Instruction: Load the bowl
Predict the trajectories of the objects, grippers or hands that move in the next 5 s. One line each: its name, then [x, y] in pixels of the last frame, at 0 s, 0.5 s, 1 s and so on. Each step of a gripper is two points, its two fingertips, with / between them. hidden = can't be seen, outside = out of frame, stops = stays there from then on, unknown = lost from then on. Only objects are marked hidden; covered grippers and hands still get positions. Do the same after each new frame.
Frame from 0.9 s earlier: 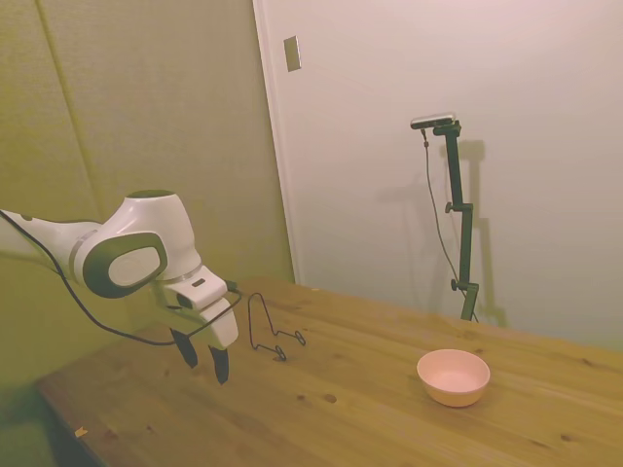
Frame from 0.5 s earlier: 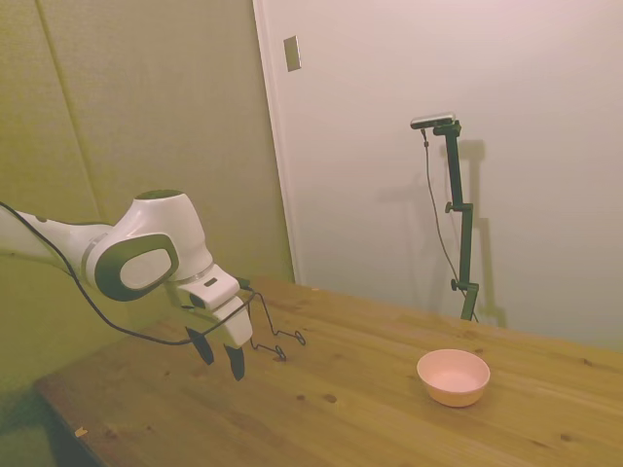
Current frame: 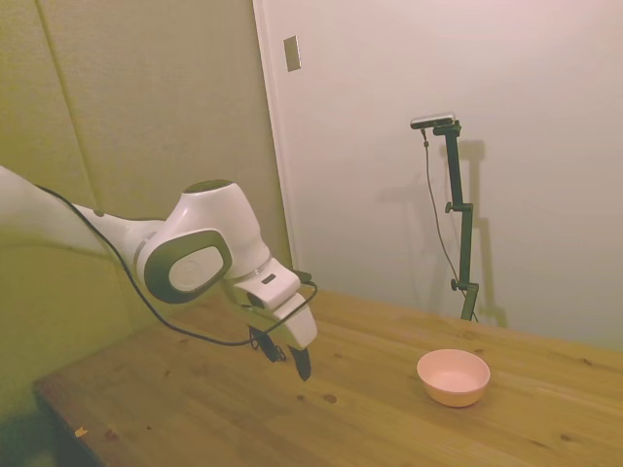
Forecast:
pink bowl: [454, 377] [454, 377] [454, 377] [454, 377] [454, 377] [455, 378] [461, 381] [447, 372] [373, 330] [308, 302] [281, 300]
robot gripper: [274, 361]/[305, 379] [334, 349]/[367, 366] [383, 344]/[419, 360] [405, 352]/[441, 367] [412, 363]/[444, 378] [420, 370]/[442, 381] [427, 375]/[436, 381] [415, 357]/[420, 363] [346, 314]/[350, 319] [284, 286]/[288, 290] [260, 283]/[263, 286]

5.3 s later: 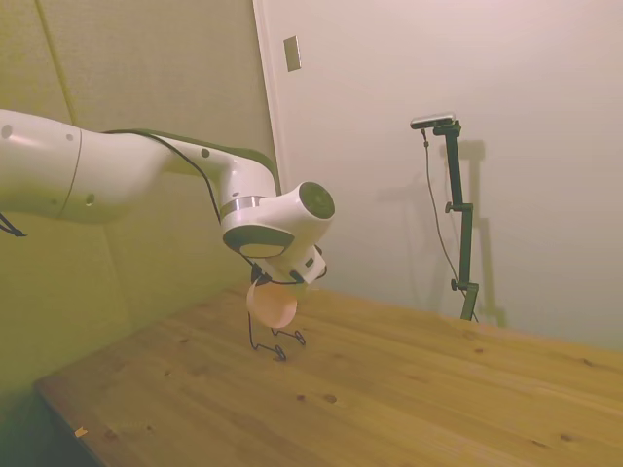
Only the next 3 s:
pink bowl: [272, 303] [272, 306] [272, 312] [273, 319] [274, 323] stops
robot gripper: [252, 284]/[255, 287] [254, 287]/[257, 290] [253, 293]/[256, 296] [256, 299]/[259, 302] [257, 302]/[260, 306] stops

